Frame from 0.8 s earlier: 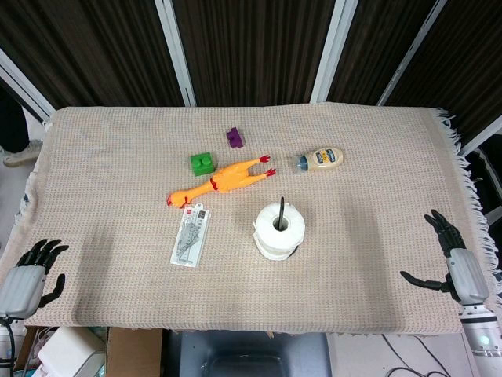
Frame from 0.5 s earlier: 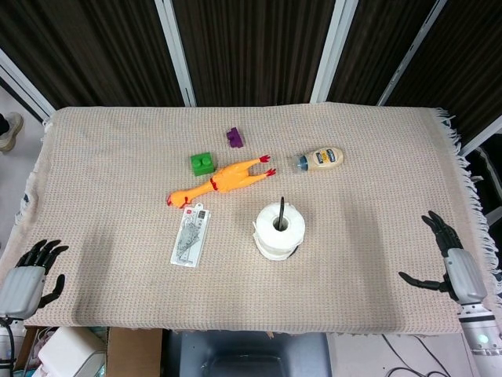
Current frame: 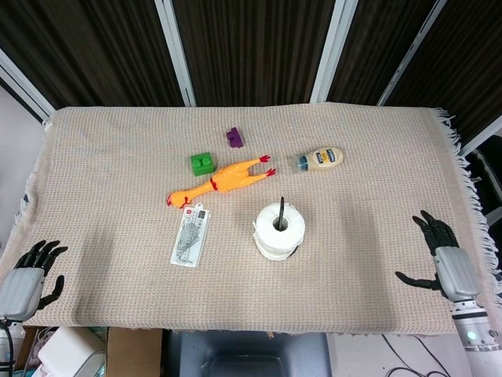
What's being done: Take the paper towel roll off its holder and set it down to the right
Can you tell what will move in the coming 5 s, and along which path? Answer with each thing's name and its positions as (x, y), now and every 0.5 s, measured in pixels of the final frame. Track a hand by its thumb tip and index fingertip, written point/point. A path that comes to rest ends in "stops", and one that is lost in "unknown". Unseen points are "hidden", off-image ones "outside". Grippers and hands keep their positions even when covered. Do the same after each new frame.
white paper towel roll: (279, 231) (279, 231) (279, 231) (279, 231) (278, 230) (277, 228) (278, 226) (269, 219) (289, 191) (339, 201) (375, 213)
black wire roll holder: (278, 229) (278, 229) (278, 229) (278, 229) (278, 229) (276, 227) (275, 226) (261, 229) (255, 238) stops
left robot hand: (61, 276)/(67, 248) (61, 277)/(66, 249) (60, 278)/(65, 250) (59, 280)/(65, 251) (59, 281)/(65, 253) (59, 283)/(65, 255) (59, 284)/(66, 255) (66, 284)/(74, 255) (72, 285)/(81, 257) stops
right robot hand: (396, 273)/(413, 217) (358, 265)/(368, 209) (328, 258)/(333, 204) (308, 256)/(310, 204) (291, 253)/(293, 201) (287, 247)/(289, 201) (288, 247)/(289, 203) (283, 245)/(282, 193) (306, 229)/(313, 160) (350, 233)/(364, 176) (381, 238)/(399, 192)

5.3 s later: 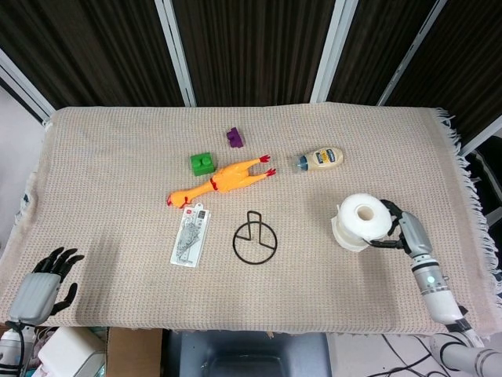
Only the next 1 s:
white paper towel roll: (362, 222) (352, 226) (352, 226)
right robot hand: (367, 242)/(380, 201) (361, 247)/(374, 195) (394, 256)/(411, 199)

